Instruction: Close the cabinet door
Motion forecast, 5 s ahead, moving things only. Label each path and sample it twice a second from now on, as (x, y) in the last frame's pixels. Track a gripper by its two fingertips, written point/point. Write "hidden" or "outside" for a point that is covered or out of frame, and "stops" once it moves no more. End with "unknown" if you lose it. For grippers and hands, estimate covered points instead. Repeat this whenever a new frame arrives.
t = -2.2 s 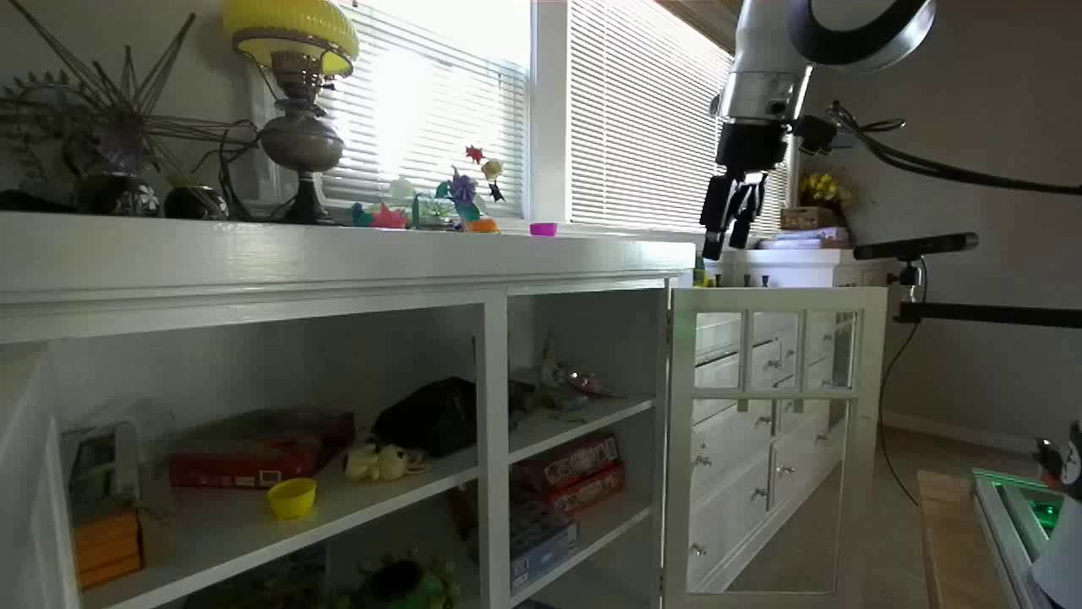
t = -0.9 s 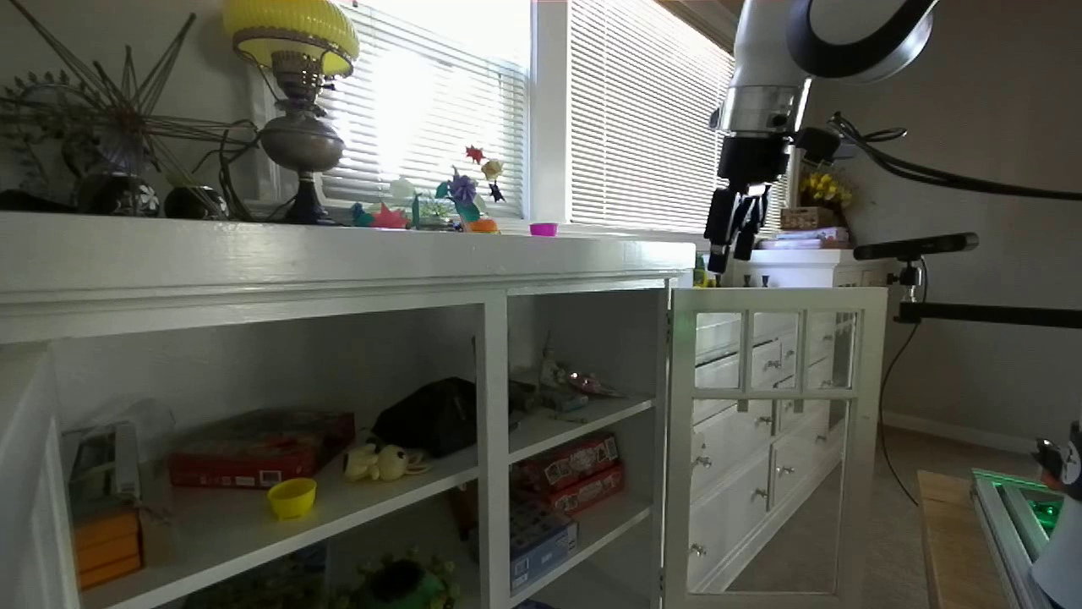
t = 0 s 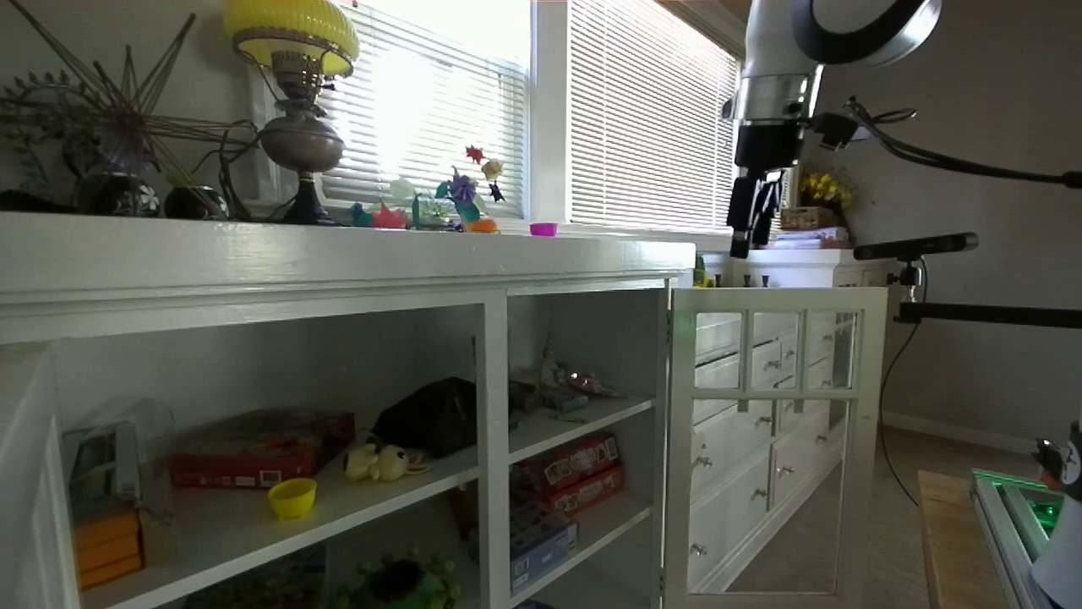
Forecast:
gripper: (757, 243)/(738, 256) (776, 236)/(760, 251) (776, 237)/(760, 251) (767, 242)/(752, 255) (688, 236)/(670, 242) (607, 239)/(576, 230) (602, 244)/(570, 236) (522, 282)/(478, 272) (419, 299)/(351, 284) (340, 310)/(245, 287) (288, 331)/(132, 314)

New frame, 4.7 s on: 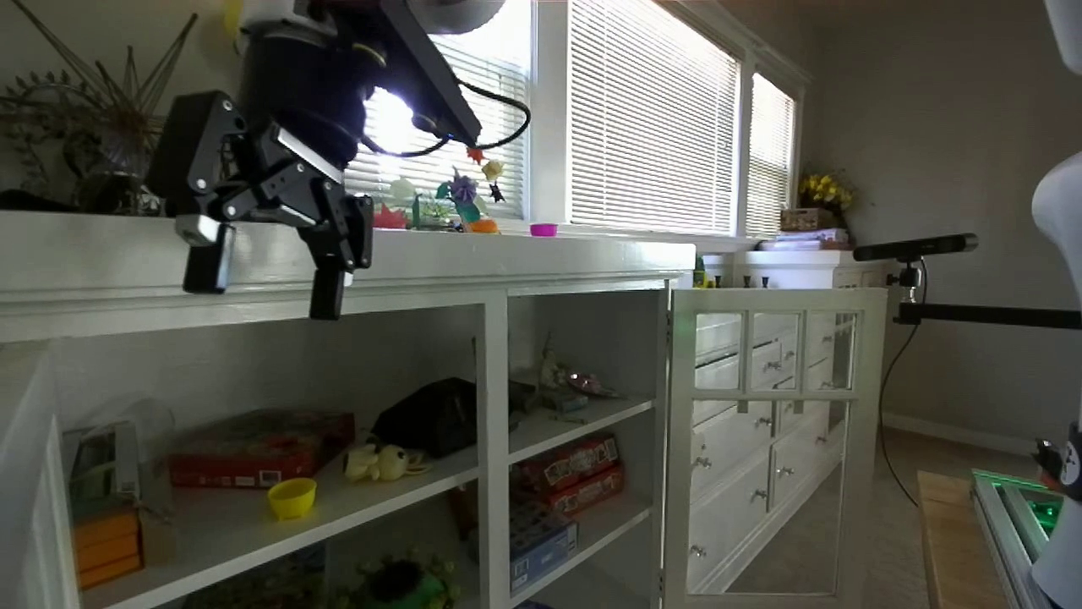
white glass-paned cabinet door: (30, 494) (30, 494) (30, 494) (30, 494) (30, 494) (30, 494) (30, 494) (30, 494) (30, 494) (35, 498) (112, 511)
gripper: (321, 319)/(210, 297) (269, 334)/(82, 317) (243, 349)/outside (191, 399)/outside (204, 440)/outside (215, 449)/outside (209, 417)/outside (154, 430)/outside (170, 479)/outside (190, 523)/outside (286, 472)/(76, 543)

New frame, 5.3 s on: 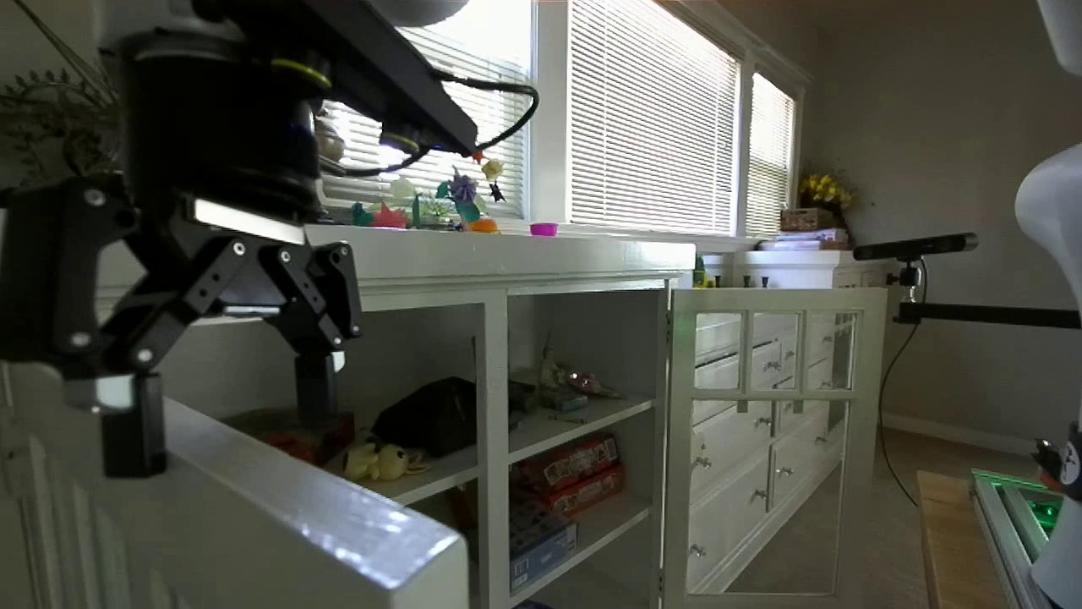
white glass-paned cabinet door: (186, 521) (188, 519) (191, 518) (192, 518) (199, 518) (220, 516) (244, 515) (273, 511) (301, 507) stops
gripper: (315, 419)/(150, 472) (359, 372)/(234, 411) (347, 345)/(214, 372) (332, 351)/(172, 380) (354, 419)/(206, 485) (363, 434)/(225, 507) (379, 425)/(263, 493) (418, 403)/(334, 461) (452, 377)/(389, 425) (486, 367)/(437, 410) (501, 351)/(451, 388)

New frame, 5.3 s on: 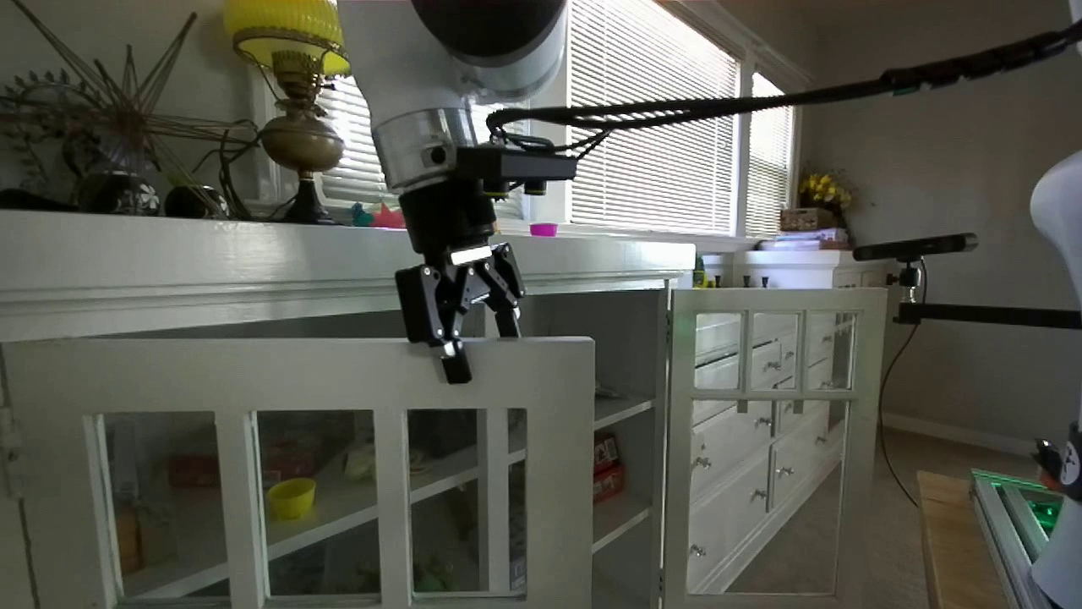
white glass-paned cabinet door: (306, 501) (303, 499) (299, 497) (295, 495) (291, 494) (287, 493) (283, 491) (279, 491) (275, 490) stops
gripper: (511, 346)/(462, 380) (533, 346)/(485, 378) (551, 334)/(503, 368) (571, 321)/(526, 355) (579, 319)/(529, 351) (577, 319)/(521, 346) (540, 324)/(479, 341) (507, 336)/(446, 348) (507, 337)/(453, 356) (502, 327)/(454, 350) (493, 323)/(449, 349)

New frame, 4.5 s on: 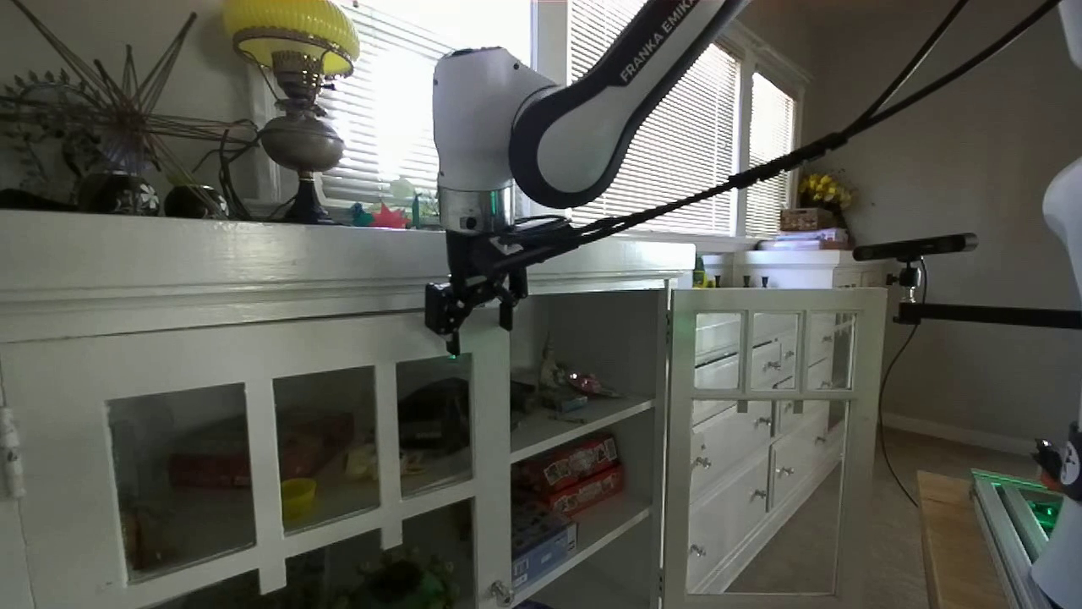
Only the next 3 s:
gripper: (503, 327)/(454, 350) (493, 323)/(449, 349) (493, 323)/(454, 351) (485, 322)/(453, 352) (483, 323)/(455, 354) (469, 368)/(431, 395) (489, 457)/(437, 494)

